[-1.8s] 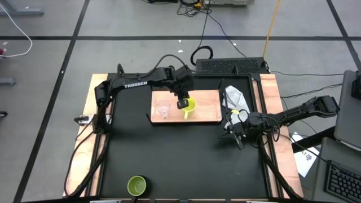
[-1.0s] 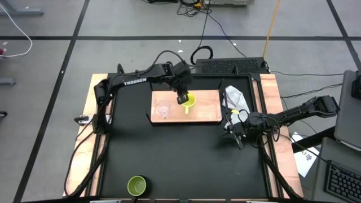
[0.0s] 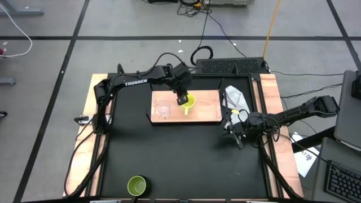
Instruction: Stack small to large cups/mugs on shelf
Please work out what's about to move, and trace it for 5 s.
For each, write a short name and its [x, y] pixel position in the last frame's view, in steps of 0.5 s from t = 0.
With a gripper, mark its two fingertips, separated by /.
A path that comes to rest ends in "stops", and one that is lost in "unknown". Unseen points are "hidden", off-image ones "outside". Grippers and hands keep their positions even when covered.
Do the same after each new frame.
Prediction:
yellow mug: [187, 103] [186, 104] [187, 104] [187, 104] [187, 105] [187, 106] [187, 107] [188, 109] stops
left gripper: [184, 98]/[182, 95] [183, 99]/[181, 96] [183, 99]/[181, 96] [183, 99]/[181, 96] [183, 100]/[182, 98] [183, 101]/[181, 98] [183, 103]/[181, 100] [183, 106]/[182, 103] [183, 108]/[182, 105] stops

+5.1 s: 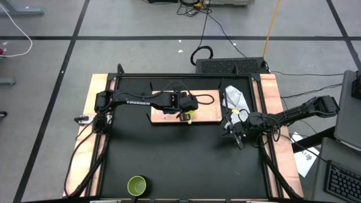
left gripper: [184, 111]/[182, 104] [170, 108]/[169, 100] [158, 108]/[157, 100] [152, 111]/[150, 104] [149, 115]/[148, 112] [148, 119]/[147, 117] stops
right gripper: [220, 138]/[219, 136] [220, 138]/[219, 136] [220, 138]/[219, 136] [220, 138]/[219, 136] [220, 138]/[219, 136] [220, 138]/[219, 136] [219, 139]/[219, 137] [215, 142]/[215, 140] [204, 147]/[203, 145] [188, 152]/[187, 151] [188, 154]/[187, 152]

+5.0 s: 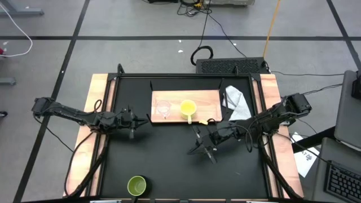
left gripper: [148, 121]/[148, 120] [148, 121]/[148, 120] [148, 121]/[148, 120] [148, 121]/[148, 120] [147, 126]/[147, 125] [144, 139]/[144, 137] [141, 151]/[142, 150] [138, 162]/[141, 158] [135, 171]/[141, 165] [133, 179]/[140, 171] [135, 179]/[140, 173]
right gripper: [188, 154]/[187, 152] [194, 147]/[194, 146] [202, 143]/[201, 141] [211, 142]/[210, 140] [216, 142]/[215, 140] stops

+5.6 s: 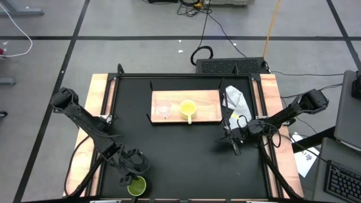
black mug with green interior: [138, 187] [136, 185] [142, 183] [153, 176] [161, 170] [163, 155] [164, 150] [166, 146] [173, 148] [181, 149] [184, 145]
left gripper: [136, 180]/[140, 175] [137, 178]/[139, 175] [143, 175]/[145, 172] [154, 166]/[155, 163] [161, 158]/[162, 156] [161, 143]/[162, 141] [162, 138]/[163, 136] [164, 135]/[165, 133] [172, 139]/[173, 137] [180, 143]/[181, 140] [183, 139]/[184, 136]

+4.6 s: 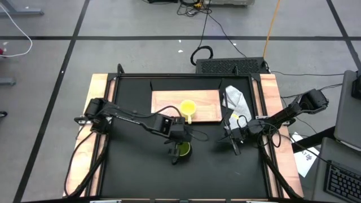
black mug with green interior: [182, 149] [184, 144] [185, 142] stops
left gripper: [181, 143]/[182, 140] [183, 138]/[184, 135] [184, 136]/[185, 133] [184, 135]/[185, 133] [186, 135]/[186, 132] [185, 136]/[186, 133] [185, 138]/[185, 133] [177, 135]/[176, 126] [157, 129]/[157, 119] [150, 126]/[149, 121] [150, 126]/[150, 124]

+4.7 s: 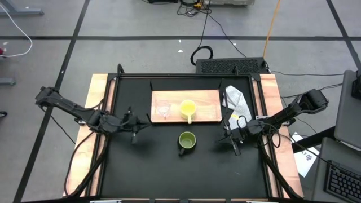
right gripper: [216, 142]/[215, 140] [216, 142]/[215, 140] [212, 143]/[212, 141] [200, 136]/[199, 133] [194, 135]/[194, 126] [192, 139]/[192, 127] [190, 140]/[192, 128] [189, 140]/[192, 130] [190, 139]/[192, 133] [191, 138]/[192, 134] [193, 140]/[194, 136]

